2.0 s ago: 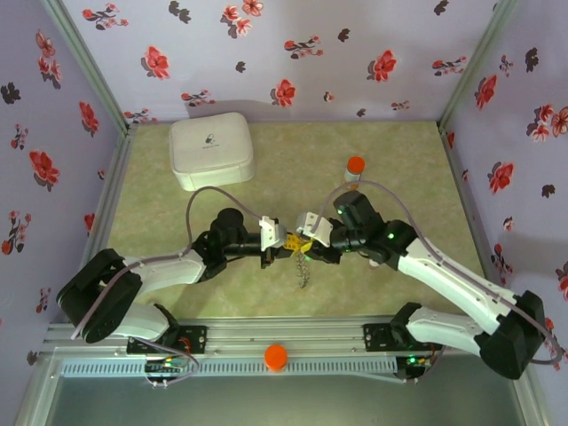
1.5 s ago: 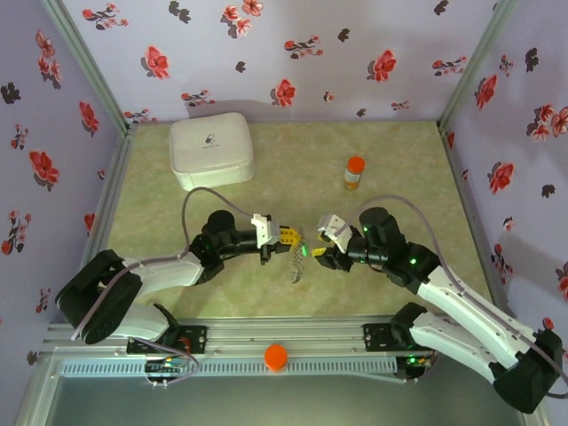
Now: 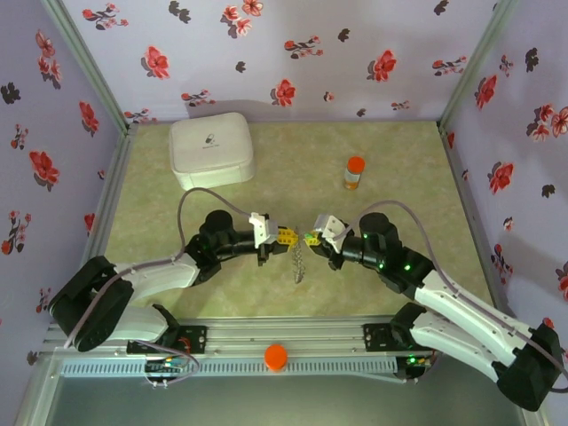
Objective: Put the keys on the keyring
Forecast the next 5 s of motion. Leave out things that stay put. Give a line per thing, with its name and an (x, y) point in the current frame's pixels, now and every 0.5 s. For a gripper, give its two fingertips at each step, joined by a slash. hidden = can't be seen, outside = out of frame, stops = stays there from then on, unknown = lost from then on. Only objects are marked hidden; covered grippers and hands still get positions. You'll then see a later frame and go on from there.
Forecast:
large metal keyring disc: (297, 256) (296, 251) (293, 236) (259, 221) (277, 236) (290, 243) stops
key with green tag: (308, 237) (309, 239) hidden hidden hidden hidden (326, 255) (326, 255) (326, 255) (326, 255) hidden
key with red tag: hidden hidden (272, 225) (233, 216) hidden hidden (309, 232) (309, 231) (310, 232) hidden hidden
robot's left gripper: (298, 238)/(298, 239) (298, 234)/(299, 241) (244, 208)/(269, 232) (170, 196)/(206, 198) (182, 198)/(217, 199) (190, 190)/(223, 188) (204, 208)/(235, 208) (240, 219)/(270, 224) (227, 215)/(257, 213) (215, 208)/(244, 205) (225, 211)/(252, 209)
robot's right gripper: (308, 238)/(308, 237) (308, 237)/(308, 236) (303, 218)/(303, 217) (259, 203)/(259, 202) (312, 244)/(312, 243) (324, 241)/(332, 227) (325, 224)/(341, 222) (310, 219)/(324, 220) (302, 218)/(315, 216) (307, 230)/(319, 228) (312, 253)/(323, 255)

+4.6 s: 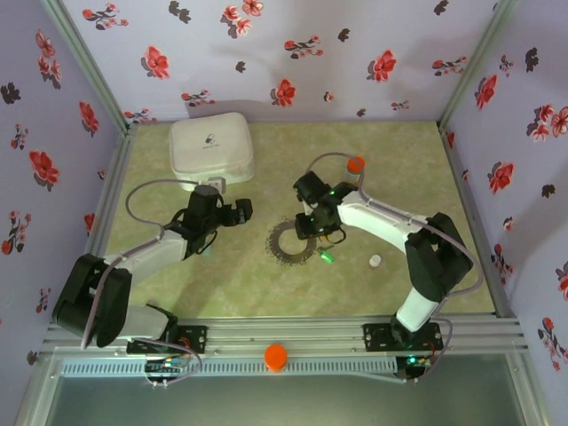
key with green tag: (326, 255) hidden hidden hidden hidden hidden hidden hidden (304, 242) (301, 241) (296, 241)
robot's left gripper: (219, 206)/(247, 203) (224, 211)/(251, 210) (226, 211)/(253, 210) (231, 207)/(259, 207) (234, 204)/(262, 204) (235, 194)/(263, 202) (251, 197)/(268, 213) (279, 219)/(282, 231) (282, 229)/(283, 237) (284, 240)/(289, 257) (287, 240)/(290, 253)
robot's right gripper: (303, 234)/(314, 231) (307, 251)/(318, 254) (303, 252)/(311, 254) (306, 255)/(311, 256) (309, 257)/(310, 257) (308, 240)/(308, 239) (301, 224)/(302, 224) (290, 227)/(291, 226) (294, 231)/(294, 230) (291, 224)/(292, 224) (285, 228)/(285, 227)

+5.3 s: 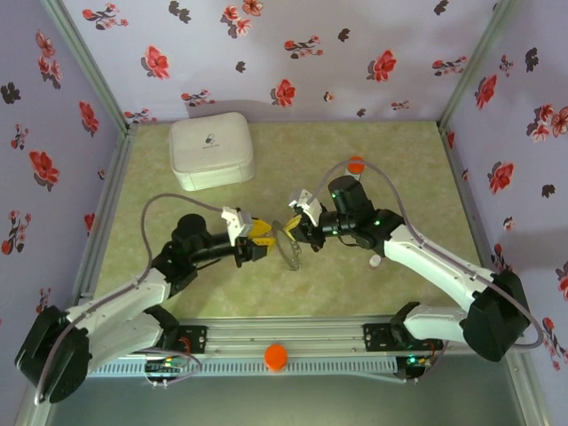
large metal keyring disc: (286, 245) (284, 249) (281, 252) (279, 254) (279, 256) stops
key with green tag: hidden (288, 238) (286, 240) (285, 242) (283, 244) stops
robot's left gripper: (271, 229)/(276, 240) (278, 232)/(280, 239) (280, 232)/(281, 237) (280, 235)/(280, 236) (278, 240)/(278, 240) stops
robot's right gripper: (287, 230)/(287, 229) (280, 227)/(280, 226) (279, 231)/(279, 230) (277, 233)/(277, 232) (275, 237)/(275, 236) (278, 244)/(280, 235) (288, 245)/(290, 234) (285, 249)/(286, 241) (280, 247)/(280, 246) (280, 248)/(280, 247) (287, 243)/(289, 233)

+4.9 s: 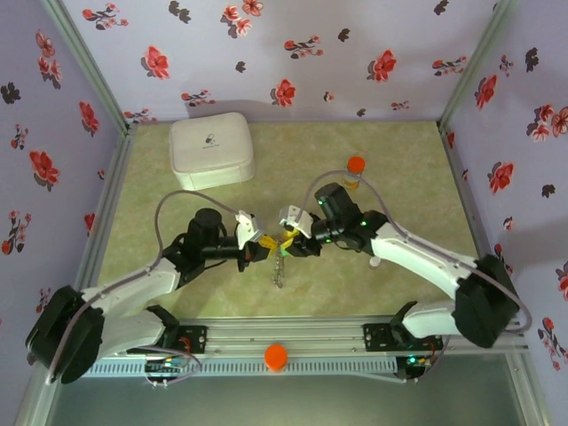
large metal keyring disc: (279, 261) (269, 242) (265, 223) (284, 221) (274, 239) (273, 242) (274, 242) (275, 242) (280, 239) (288, 242) (292, 254)
key with green tag: (284, 251) (274, 226) hidden (264, 233) (278, 234) hidden hidden hidden hidden (284, 246) (285, 251)
key with red tag: hidden hidden (253, 196) (277, 240) (254, 253) (251, 254) (252, 255) (255, 256) (270, 262) (288, 273) (293, 286)
key with yellow tag: hidden hidden hidden hidden (249, 256) (254, 257) (259, 258) (264, 259) (274, 263) (288, 273) (293, 284)
robot's left gripper: (277, 246)/(277, 246) (266, 225)/(266, 225) (267, 217)/(268, 217) (273, 209)/(273, 209) (273, 218)/(273, 218) (274, 224)/(275, 224) (275, 222)/(275, 222) (274, 221)/(274, 220) (249, 173)/(268, 174) (270, 213)/(275, 227) (288, 231)/(288, 241)
robot's right gripper: (283, 247)/(285, 237) (261, 273)/(262, 264) (267, 252)/(271, 245) (276, 254)/(279, 246) (284, 239)/(289, 232) (279, 235)/(284, 227) (277, 226)/(282, 220) (275, 221)/(276, 220) (288, 218)/(288, 218) (293, 230)/(293, 229) (293, 241)/(293, 240)

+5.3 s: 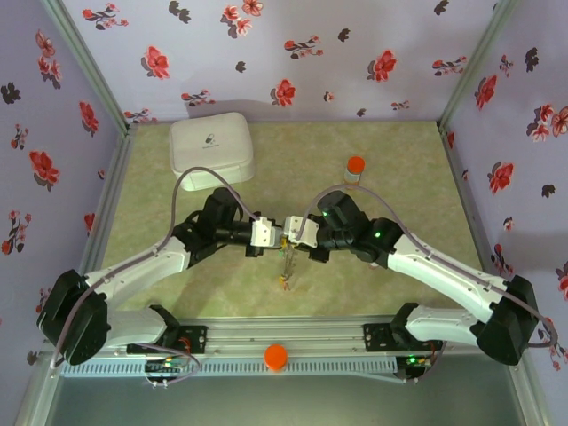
key with green tag: (282, 250) (282, 258) (283, 256) (285, 256) (288, 259) (288, 259) (288, 255) (288, 258) (288, 263) (286, 264) (282, 259)
key with red tag: (286, 286) (280, 286) (287, 280) (294, 280) (299, 285) (294, 290) (293, 288) (299, 286) (306, 285) (291, 291) (289, 286)
key with yellow tag: (283, 280) (277, 283) (286, 278) (292, 278) (297, 282) (294, 288) hidden hidden (306, 283) (286, 290) (291, 284)
robot's right gripper: (293, 241)/(293, 241) (300, 246)/(302, 234) (300, 248)/(302, 239) (298, 244)/(299, 238) (296, 240)/(297, 239) (298, 245)/(298, 244) stops

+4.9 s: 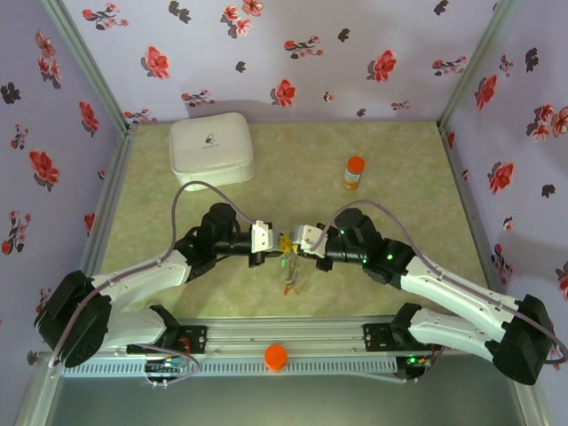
large metal keyring disc: (291, 261) (287, 244) (257, 223) (186, 211) (178, 217) (177, 218) (178, 219) (179, 219) (179, 219) (217, 219) (248, 219)
key with green tag: (283, 262) (280, 247) (252, 223) hidden hidden hidden hidden hidden (180, 214) (219, 222) (249, 229)
key with red tag: (287, 289) (300, 273) (278, 241) (207, 227) (204, 219) (202, 229) (203, 228) (203, 227) (203, 225) (237, 237) (264, 247)
key with yellow tag: (289, 287) (297, 273) (274, 246) (202, 230) hidden (199, 231) (199, 231) (200, 231) (201, 231) (234, 240) (261, 247)
key with light blue tag: hidden hidden hidden (205, 249) (205, 249) (205, 249) (205, 250) (206, 251) (206, 251) (255, 256) (294, 260)
robot's left gripper: (292, 245)/(292, 246) (281, 229)/(282, 229) (245, 205)/(245, 206) (184, 200)/(185, 200) (163, 206)/(164, 206) (162, 205)/(163, 205) (163, 206)/(164, 206) (164, 206)/(165, 206) (166, 205)/(166, 205) (200, 196)/(200, 196) (257, 213)/(258, 213)
robot's right gripper: (294, 247)/(295, 246) (312, 230)/(320, 218) (290, 226)/(296, 217) (237, 253)/(241, 242) (211, 249)/(216, 239) (209, 241)/(216, 236) (208, 243)/(214, 240) (210, 244)/(213, 242) (215, 246)/(215, 246) (264, 247)/(265, 246) (302, 248)/(303, 247)

